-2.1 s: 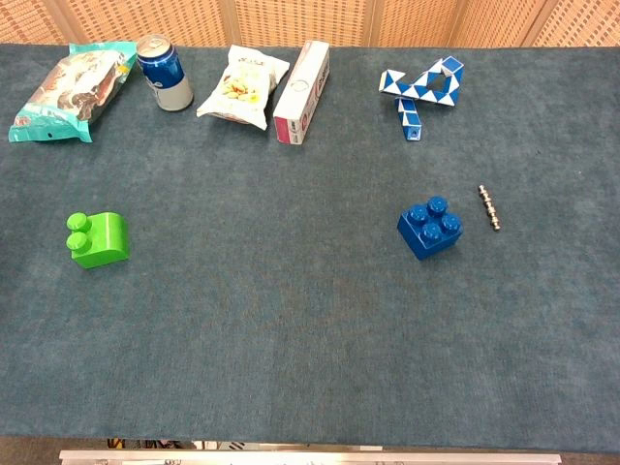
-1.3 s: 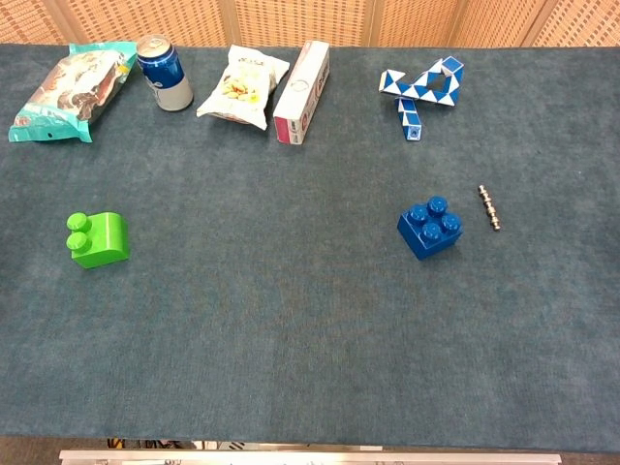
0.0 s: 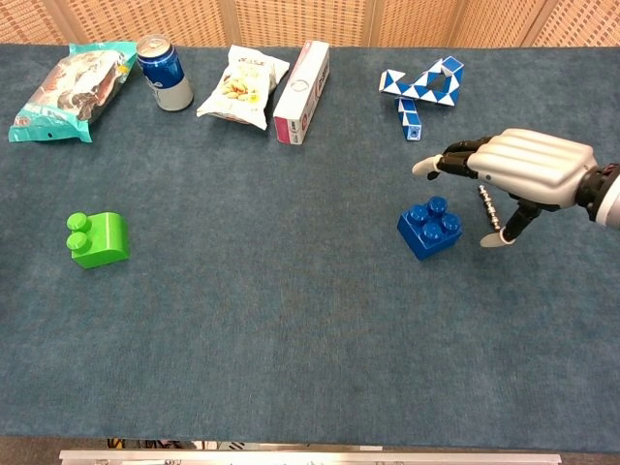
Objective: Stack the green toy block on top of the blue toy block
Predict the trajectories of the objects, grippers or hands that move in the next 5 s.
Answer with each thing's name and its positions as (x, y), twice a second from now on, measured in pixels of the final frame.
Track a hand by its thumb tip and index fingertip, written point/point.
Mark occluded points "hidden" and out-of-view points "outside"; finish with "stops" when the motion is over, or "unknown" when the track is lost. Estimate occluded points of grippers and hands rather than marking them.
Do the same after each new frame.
blue toy block: (429, 229) (429, 229) (429, 229) (409, 218) (330, 209) (286, 198) (258, 199) (248, 209) (243, 215) (242, 216) (232, 229)
right robot hand: (483, 242)/(415, 171) (464, 248)/(396, 183) (449, 249)/(392, 200) (426, 237)/(386, 197) (353, 222)/(310, 183) (310, 207)/(265, 173) (282, 210)/(236, 177) (275, 217)/(218, 180) (283, 218)/(216, 171) (302, 228)/(237, 180) (278, 253)/(204, 202)

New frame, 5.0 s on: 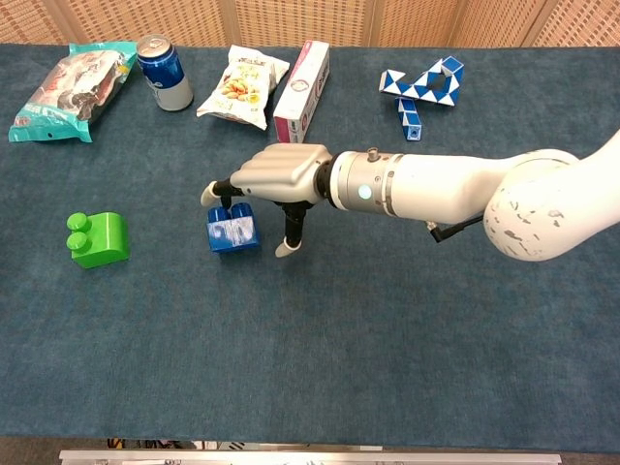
blue toy block: (232, 229) (244, 263) (244, 263) (244, 263) (242, 260) (235, 251) (235, 250) (236, 246) (242, 230) (250, 213) (248, 209)
right robot hand: (278, 253)/(204, 202) (280, 262)/(197, 209) (291, 272)/(204, 221) (279, 280)/(197, 226) (265, 278)/(191, 226) (263, 257)/(210, 217) (262, 256)/(211, 222) (263, 253)/(219, 223) (267, 238)/(228, 207) (274, 222)/(239, 190) (310, 177)/(250, 113)

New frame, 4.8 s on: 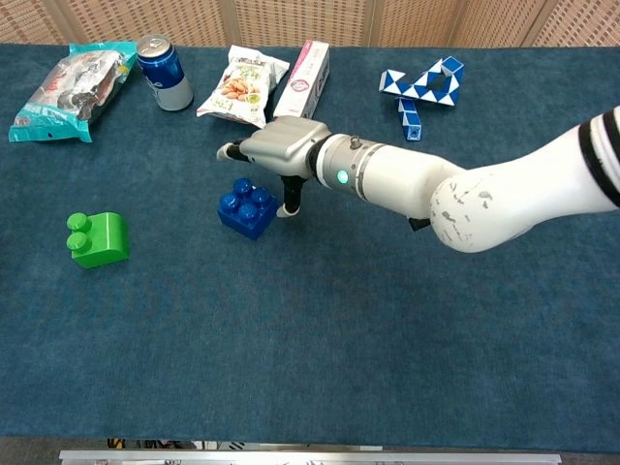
green toy block: (98, 239) (98, 239) (98, 239) (98, 239) (98, 239) (98, 239) (104, 230) (99, 214) (79, 212) (69, 213) (64, 215)
left robot hand: outside outside (34, 245)/(60, 155) (61, 260)/(84, 177) (76, 263)/(95, 188) (84, 263)/(99, 200) (95, 254)/(100, 202) (91, 240)/(92, 187) (70, 240)/(74, 183) (59, 242)/(65, 183) (54, 244)/(59, 185)
right robot hand: (279, 213)/(219, 157) (356, 122)/(295, 47) (472, 69)/(431, 0) (514, 70)/(480, 0) (529, 72)/(500, 0) (538, 68)/(511, 0) (543, 72)/(515, 0) (507, 103)/(444, 24) (421, 164)/(353, 95) (350, 209)/(282, 151) (319, 230)/(254, 176)

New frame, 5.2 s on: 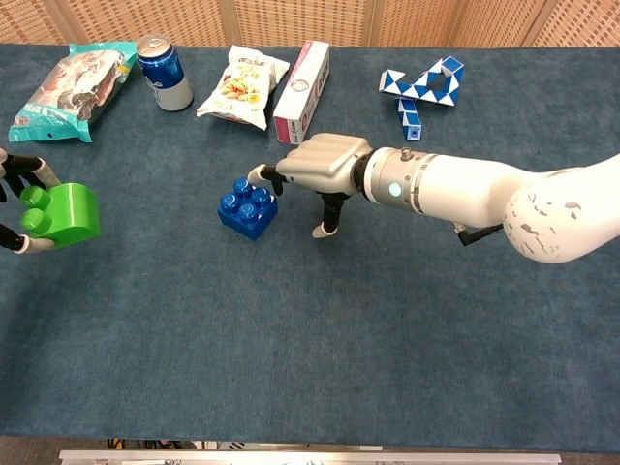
blue toy block: (248, 209) (248, 209) (241, 217) stops
green toy block: (62, 215) (65, 218) (62, 217) (66, 210) (104, 199) (130, 190) (157, 184) (182, 182) (202, 189) (221, 198) (233, 200)
left robot hand: (52, 244)/(57, 185) (55, 247)/(60, 189) (52, 246)/(57, 187) (56, 239)/(62, 180) (95, 227)/(98, 171) (122, 217)/(122, 161) (148, 212)/(147, 156) (175, 210)/(172, 154) (197, 216)/(191, 160) (216, 224)/(209, 169) (229, 226)/(220, 172)
right robot hand: (315, 233)/(250, 180) (326, 235)/(263, 182) (324, 249)/(257, 194) (325, 237)/(256, 178) (376, 143)/(315, 69) (410, 109)/(352, 31) (432, 98)/(379, 19) (444, 94)/(391, 16) (451, 93)/(400, 16) (460, 91)/(408, 15) (462, 91)/(410, 15)

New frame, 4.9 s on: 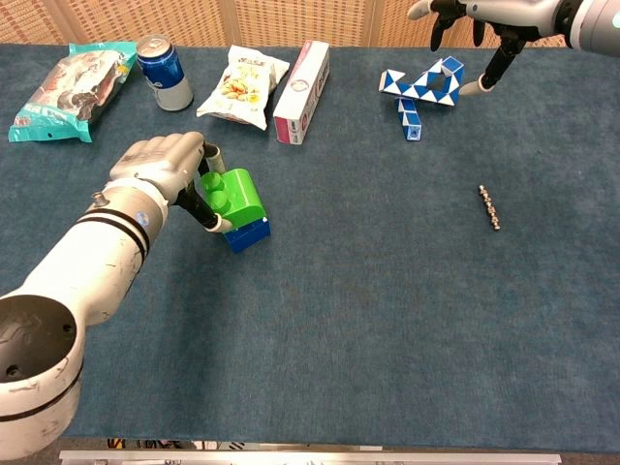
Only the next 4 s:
left robot hand: (230, 227)/(221, 172) (229, 226)/(218, 172) (232, 231)/(221, 178) (234, 232)/(224, 179) (231, 230)/(222, 178) (230, 220)/(224, 157) (232, 195)/(229, 105) (175, 139)/(174, 53) (77, 106)/(72, 37)
right robot hand: (462, 91)/(410, 15) (462, 92)/(409, 16) (465, 93)/(413, 17) (471, 92)/(420, 15) (475, 90)/(424, 13) (485, 84)/(437, 8) (506, 72)/(460, 0) (561, 57)/(518, 0) outside

